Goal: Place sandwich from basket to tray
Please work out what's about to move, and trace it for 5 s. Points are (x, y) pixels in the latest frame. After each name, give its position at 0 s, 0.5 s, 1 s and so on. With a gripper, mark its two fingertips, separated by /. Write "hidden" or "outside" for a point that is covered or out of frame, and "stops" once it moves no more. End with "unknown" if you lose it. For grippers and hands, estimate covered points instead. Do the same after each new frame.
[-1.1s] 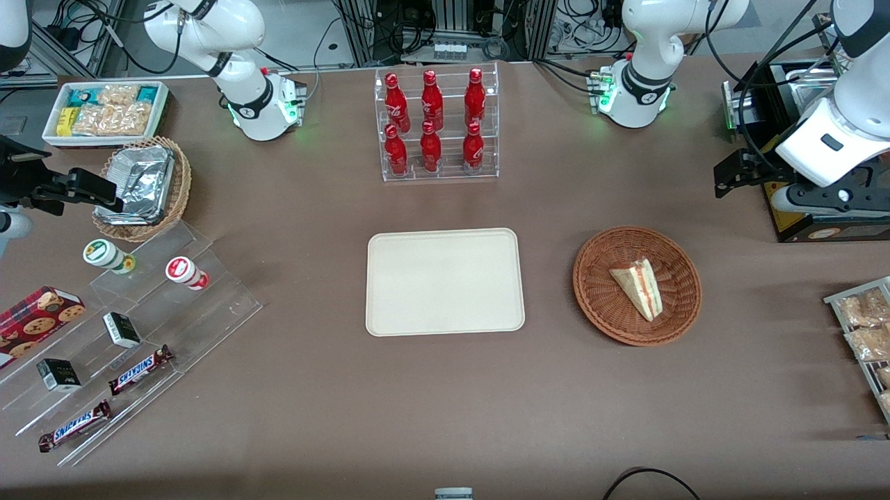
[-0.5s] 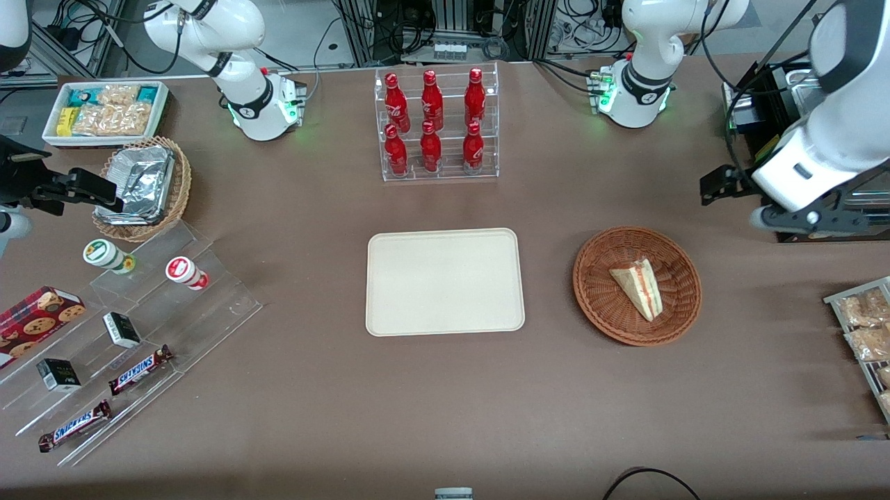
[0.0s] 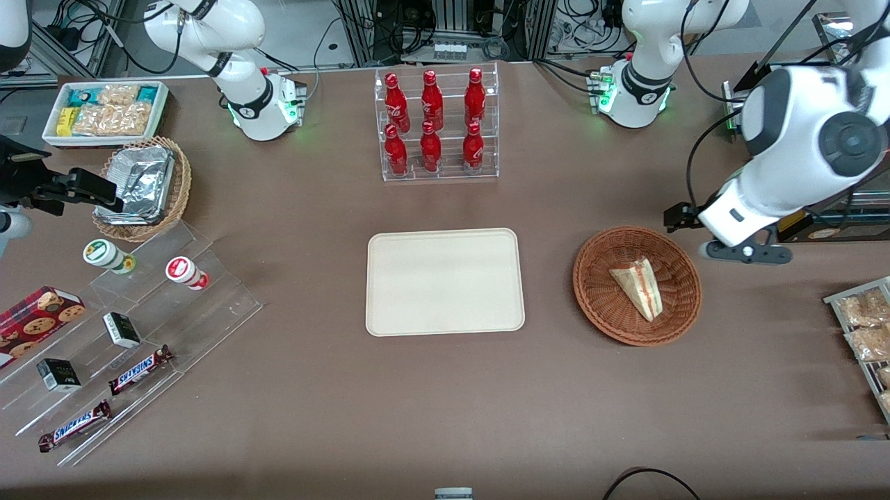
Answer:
triangular sandwich: (640, 287) (640, 287) (640, 287) (640, 287) (640, 290) (638, 289) (588, 286) (513, 283) (475, 283) (453, 285) (452, 285)
gripper: (670, 229)/(717, 232) (636, 243)/(678, 239) (628, 269)/(660, 251) (623, 282)/(649, 259) (625, 281)/(640, 268) (635, 278)/(641, 272) (585, 266)/(591, 263) (505, 259)/(511, 258) (458, 260)/(464, 258) (448, 264)/(454, 263) (444, 268)/(450, 267)

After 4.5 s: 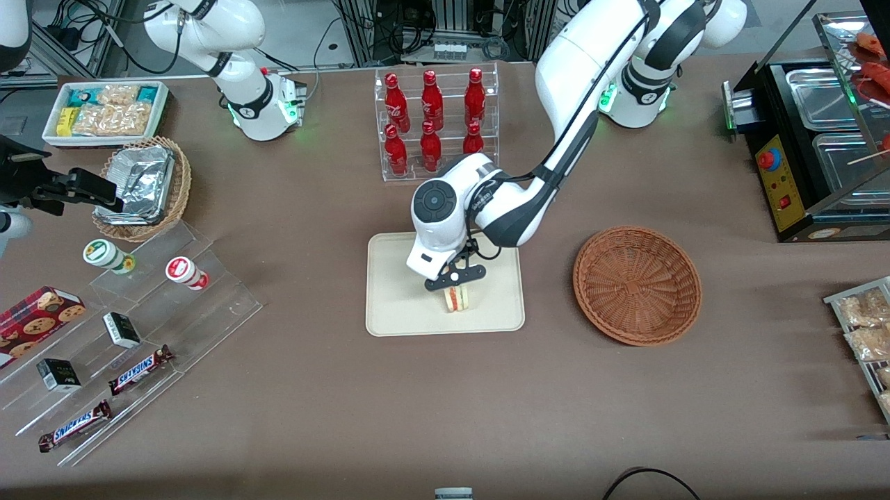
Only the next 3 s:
gripper: (448, 264)/(454, 263) (444, 268)/(450, 266) (431, 272)/(455, 266) (424, 263)/(463, 253) (462, 258)/(504, 248) (533, 267)/(578, 262) (609, 240)/(658, 244)

